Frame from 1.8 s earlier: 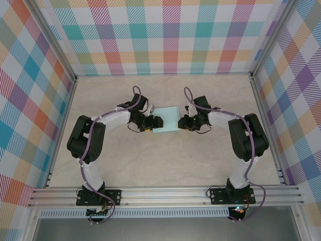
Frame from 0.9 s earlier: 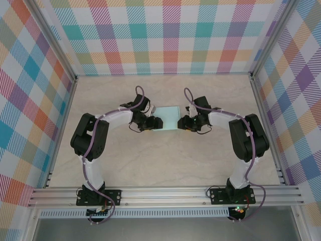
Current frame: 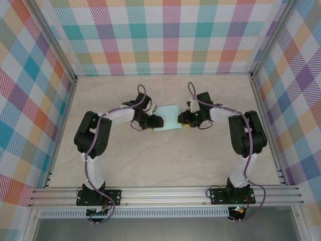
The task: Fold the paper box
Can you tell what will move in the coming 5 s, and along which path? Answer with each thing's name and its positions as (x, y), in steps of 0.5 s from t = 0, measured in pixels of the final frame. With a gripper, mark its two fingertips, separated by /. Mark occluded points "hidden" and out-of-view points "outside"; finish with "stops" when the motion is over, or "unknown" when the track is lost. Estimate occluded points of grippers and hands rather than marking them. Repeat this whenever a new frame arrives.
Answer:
robot's left gripper: (154, 127)/(162, 127) (155, 127)/(162, 126) (154, 127)/(162, 126) (152, 125)/(161, 124) (147, 118)/(157, 117) (147, 119)/(156, 121) (149, 115)/(157, 114) (151, 116)/(155, 116) stops
robot's right gripper: (177, 122)/(181, 124) (178, 122)/(181, 124) (178, 123)/(182, 125) (178, 122)/(183, 124) (182, 117)/(189, 117) (185, 115)/(191, 109) (178, 110)/(184, 112) (177, 113)/(182, 116) (179, 114)/(184, 117) (185, 109)/(190, 114) (181, 112)/(185, 119)

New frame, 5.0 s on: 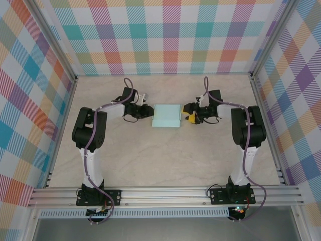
light blue paper box: (167, 115) (166, 115) (166, 115) (168, 118) (173, 124) (177, 126) (178, 128) (178, 130) (176, 132) (173, 135) (172, 137)
robot's left gripper: (152, 115)/(154, 114) (152, 114)/(154, 114) (147, 114)/(152, 112) (142, 98)/(151, 101) (153, 119)/(157, 137) (159, 120)/(163, 137) (163, 123)/(166, 137) (164, 127)/(166, 136) (162, 129)/(164, 137) (158, 129)/(159, 137) (158, 134)/(158, 141)
robot's right gripper: (181, 112)/(185, 118) (174, 113)/(178, 119) (173, 113)/(176, 119) (179, 113)/(181, 119) (182, 120)/(184, 128) (189, 122)/(190, 129) (189, 123)/(190, 131) (189, 124)/(190, 132) (188, 124)/(190, 134) (194, 120)/(198, 130) (190, 118)/(195, 127)

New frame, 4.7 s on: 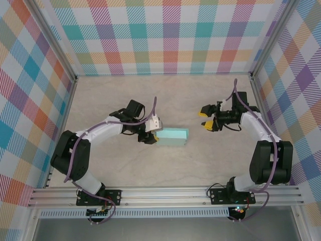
robot's left gripper: (157, 132)/(157, 139) (158, 133)/(158, 141) (158, 133)/(159, 140) (158, 126)/(160, 142) (151, 116)/(157, 133) (127, 123)/(143, 119) (143, 136)/(157, 129) (147, 133)/(161, 128) (148, 134)/(162, 129) (145, 134)/(158, 127) (144, 129)/(157, 122)
robot's right gripper: (197, 115)/(201, 124) (185, 123)/(191, 131) (183, 128)/(188, 134) (184, 130)/(187, 134) (184, 130)/(187, 134) (187, 125)/(193, 130) (189, 135)/(196, 129) (189, 140)/(190, 124) (186, 143)/(182, 129) (185, 142)/(183, 135) (181, 141)/(181, 135)

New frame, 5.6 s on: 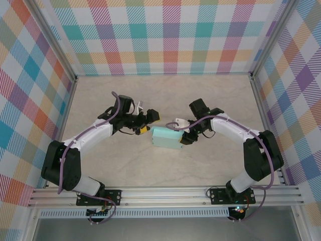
robot's left gripper: (150, 128)/(161, 120) (154, 131)/(164, 122) (152, 133)/(163, 127) (152, 132)/(163, 126) (152, 133)/(163, 125) (147, 131)/(158, 124) (142, 131)/(154, 125) (143, 135)/(153, 130) (144, 133)/(154, 131) (144, 134)/(155, 132) (145, 138)/(156, 135)

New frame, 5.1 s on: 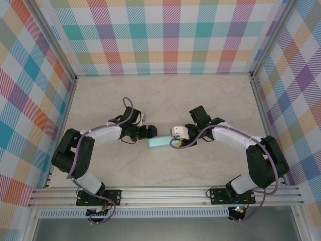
light blue paper box: (164, 142) (169, 136) (173, 136) (174, 137) (176, 139) (177, 140) (177, 138) (177, 136) stops
robot's left gripper: (144, 137)/(155, 134) (138, 113)/(151, 116) (152, 126)/(157, 141) (162, 127)/(165, 142) (165, 132)/(166, 141) (169, 134)/(169, 142) (168, 132)/(169, 139) stops
robot's right gripper: (178, 143)/(178, 136) (182, 139)/(182, 132) (186, 139)/(186, 133) (186, 140)/(186, 134) (186, 141)/(186, 134) (188, 144)/(190, 134) (203, 121)/(216, 120) (197, 118)/(201, 127) (188, 123)/(193, 131) (186, 124)/(190, 129) (187, 127)/(192, 132)

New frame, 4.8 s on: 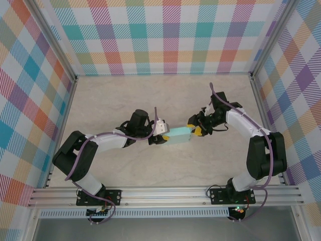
robot's left gripper: (167, 130)/(169, 138) (168, 130)/(169, 138) (168, 130)/(169, 137) (169, 129)/(171, 136) (169, 130)/(171, 137) (170, 130)/(171, 137) (170, 130)/(172, 137) (171, 130)/(172, 137) (172, 133)/(172, 140) (172, 135)/(172, 143) (165, 135)/(166, 148)
robot's right gripper: (187, 127)/(192, 132) (188, 125)/(196, 134) (184, 122)/(190, 136) (187, 125)/(191, 136) (194, 116)/(195, 117) (194, 123)/(195, 123) (192, 130)/(193, 130) (191, 128)/(191, 128) (187, 136)/(193, 129) (185, 143)/(184, 132) (185, 142)/(184, 135)

